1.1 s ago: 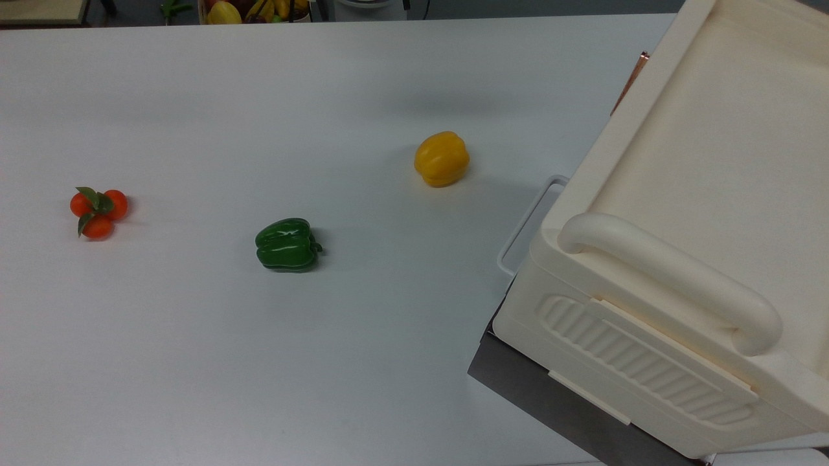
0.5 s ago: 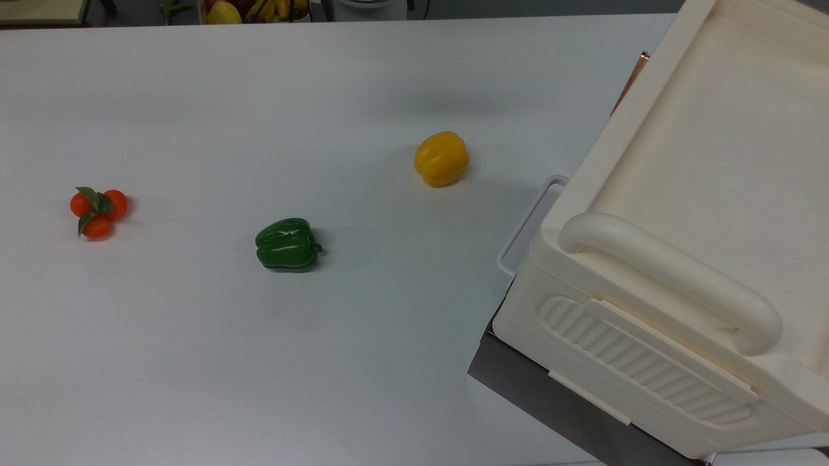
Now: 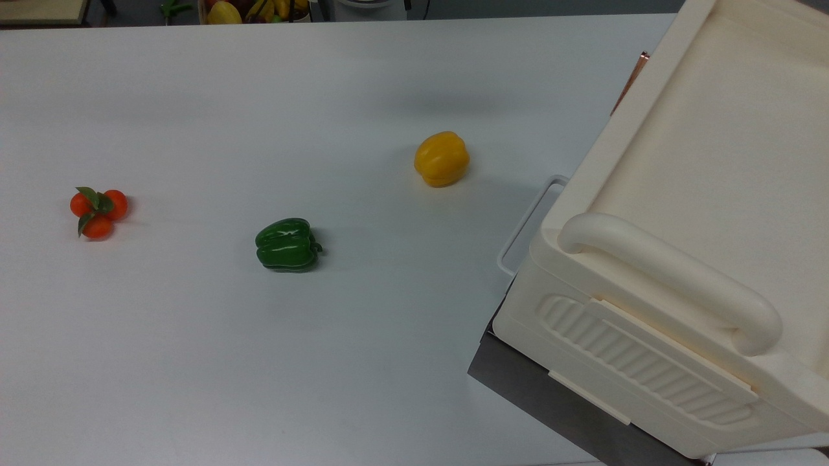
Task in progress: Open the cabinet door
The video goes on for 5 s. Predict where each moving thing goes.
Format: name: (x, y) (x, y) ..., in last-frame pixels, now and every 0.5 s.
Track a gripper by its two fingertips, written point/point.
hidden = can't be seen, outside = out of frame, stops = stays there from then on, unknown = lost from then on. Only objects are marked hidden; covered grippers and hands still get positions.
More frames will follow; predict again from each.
cream cabinet door with copper handle: (597, 159) (597, 159) (597, 159) (597, 159) (597, 159) (597, 159) (597, 159) (590, 155) (560, 147) (523, 147) (469, 162)
gripper: (333, 21)/(407, 11) (331, 25)/(403, 6) (392, 30)/outside (517, 38)/(542, 15) (589, 67)/(605, 49) (625, 87)/(640, 69) (636, 85)/(642, 78) (627, 81)/(633, 74) (571, 63)/(578, 56) (500, 58)/(508, 51) (379, 82)/(380, 82)

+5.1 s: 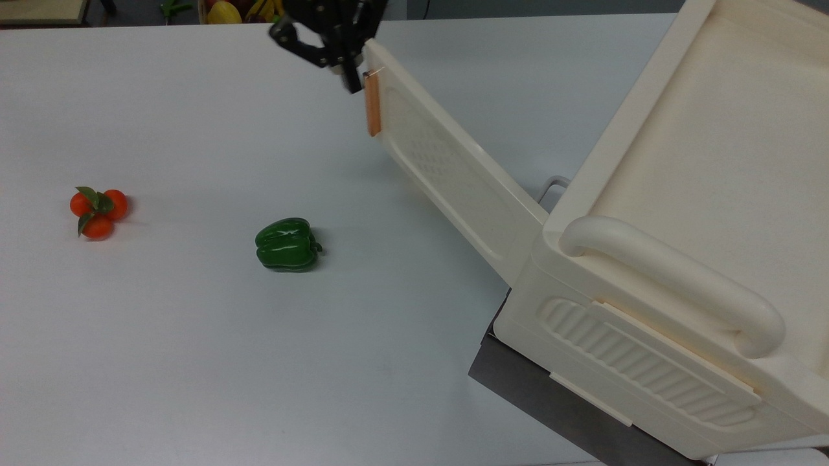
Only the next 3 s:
cream cabinet door with copper handle: (453, 167) (430, 184) (422, 190) (426, 188) stops
gripper: (356, 92)/(357, 92) (292, 128)/(294, 127) (244, 127)/(250, 126) (201, 55)/(269, 39) outside outside (273, 4)/outside

